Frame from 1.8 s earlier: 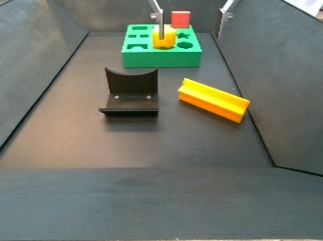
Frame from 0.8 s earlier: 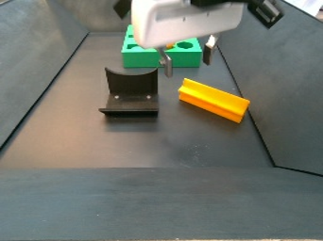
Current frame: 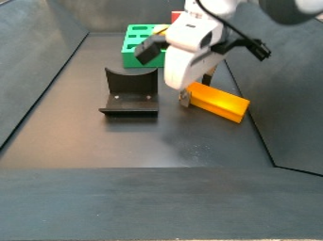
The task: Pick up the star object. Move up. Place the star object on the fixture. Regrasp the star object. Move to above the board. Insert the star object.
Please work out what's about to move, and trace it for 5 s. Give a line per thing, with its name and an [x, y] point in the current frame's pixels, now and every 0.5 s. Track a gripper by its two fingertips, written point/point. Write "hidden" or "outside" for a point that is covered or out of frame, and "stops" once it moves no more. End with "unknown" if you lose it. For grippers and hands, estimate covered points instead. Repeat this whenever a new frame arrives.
yellow star-shaped peg: [213, 100] [215, 99] [213, 99] [213, 97] [218, 76] [223, 53] [231, 25] [212, 12] [186, 4] [159, 5] [139, 22]
gripper: [186, 104]/[203, 88] [190, 101]/[197, 94] [188, 101]/[196, 94] [189, 97]/[196, 91] [190, 80]/[199, 73] [193, 59]/[201, 53] [197, 31]/[207, 26] [181, 14]/[196, 12] [162, 2]/[180, 2] outside [132, 17]/[150, 18]

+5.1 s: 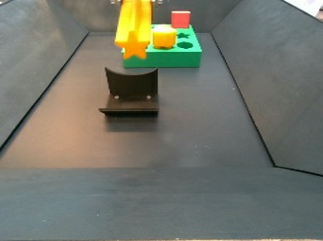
yellow star-shaped peg: [135, 25] [131, 29] [133, 31] [133, 50] [131, 66] [130, 73] stops
gripper: [129, 18]/[147, 18] [123, 17]/[141, 16] [124, 14]/[142, 13] [125, 25]/[143, 24] [126, 52]/[142, 52] [115, 50]/[150, 50] [109, 19]/[149, 19] outside outside stops

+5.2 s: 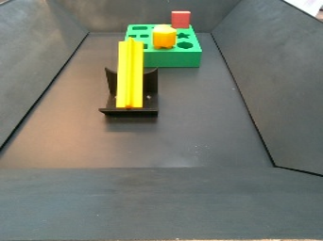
yellow star-shaped peg: [130, 73] [130, 73] [130, 73] [130, 73] [130, 73] [130, 73] [133, 71] [139, 55] [143, 32] [152, 13] [160, 5]
gripper: outside outside outside outside [109, 25]/[149, 23] [112, 53]/[148, 51] [124, 60]/[140, 59] [126, 42]/[145, 39] [124, 10]/[147, 8] outside outside

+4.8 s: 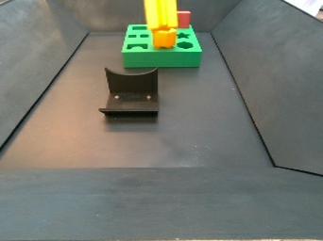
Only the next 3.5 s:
yellow star-shaped peg: [160, 5] hidden hidden hidden [185, 3] [184, 6] [184, 10] [184, 14]
gripper: outside outside outside outside outside outside outside [180, 3]/[191, 5]

